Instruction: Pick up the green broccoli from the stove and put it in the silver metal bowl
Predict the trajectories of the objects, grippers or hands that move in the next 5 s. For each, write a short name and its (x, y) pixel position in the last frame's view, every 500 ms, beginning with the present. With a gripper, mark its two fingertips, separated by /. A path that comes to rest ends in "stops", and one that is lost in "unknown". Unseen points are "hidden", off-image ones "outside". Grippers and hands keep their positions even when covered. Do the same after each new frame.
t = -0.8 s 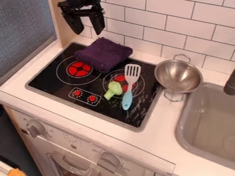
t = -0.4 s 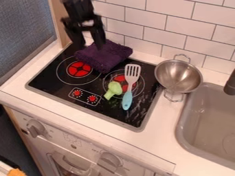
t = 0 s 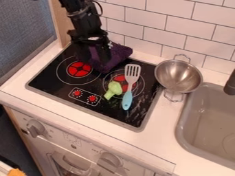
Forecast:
green toy broccoli: (113, 90) (113, 90) (112, 90) (109, 90) (116, 85) (141, 73) (165, 62) (172, 71) (178, 80) stops
black robot gripper: (86, 62)/(105, 64) (98, 78)/(117, 84) (104, 88)/(122, 97) (101, 88)/(117, 97) (109, 84)/(123, 93) (133, 73)/(149, 81) (158, 62)/(174, 69) (161, 70)/(179, 78) (165, 78)/(185, 88) (165, 73)/(186, 82) (166, 67)/(186, 77)

